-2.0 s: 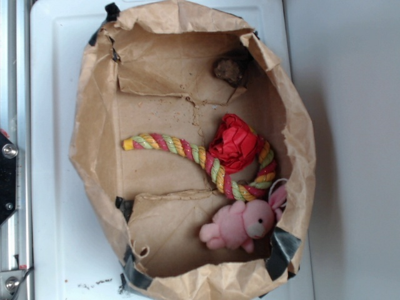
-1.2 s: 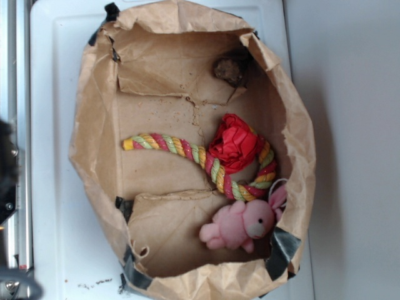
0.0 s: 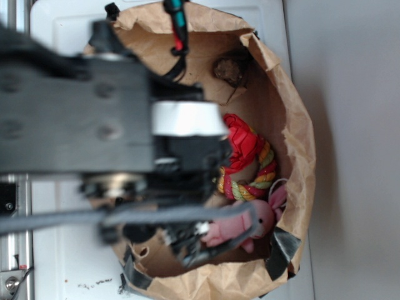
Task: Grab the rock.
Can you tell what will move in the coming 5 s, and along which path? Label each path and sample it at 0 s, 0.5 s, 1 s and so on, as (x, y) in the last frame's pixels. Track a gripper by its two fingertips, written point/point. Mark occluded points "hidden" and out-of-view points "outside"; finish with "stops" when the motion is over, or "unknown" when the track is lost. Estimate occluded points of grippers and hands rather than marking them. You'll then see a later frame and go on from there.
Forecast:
crumpled red paper: (235, 143) (235, 143) (235, 143) hidden (237, 142) (241, 140) (241, 136) (235, 136) stops
robot gripper: (184, 194)/(162, 116) (222, 159)/(199, 88) (223, 159)/(200, 88) (228, 157)/(201, 90) (232, 159)/(208, 100) (239, 157)/(217, 103) (229, 145)/(206, 88) (234, 128)/(207, 73) (244, 117)/(212, 65) (248, 114)/(213, 63) (250, 110)/(214, 60)

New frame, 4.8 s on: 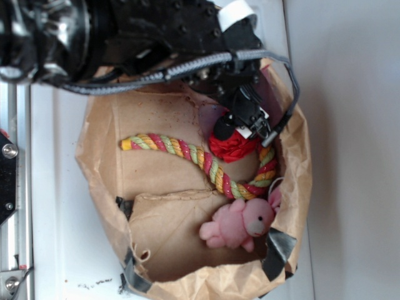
robot gripper: (249, 111)/(214, 61) (251, 107)/(215, 57) (250, 101)/(216, 55) (246, 94)/(215, 53) (241, 91)/(214, 52) (241, 91)/(214, 52) (242, 91)/(215, 52) (242, 91)/(215, 52) (243, 94)/(215, 54) (246, 94)/(216, 55) (250, 91)/(220, 55)

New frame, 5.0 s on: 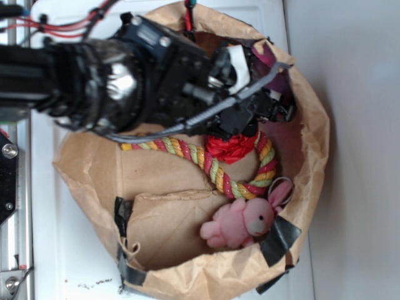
robot gripper: (250, 91)/(220, 55) (250, 90)/(222, 56) (248, 92)/(221, 56) (246, 94)/(220, 55) (244, 89)/(219, 55) (242, 84)/(221, 56) (242, 81)/(224, 59) (240, 81)/(223, 59) (224, 81)/(208, 59) (197, 86)/(182, 62) (180, 85)/(165, 61)

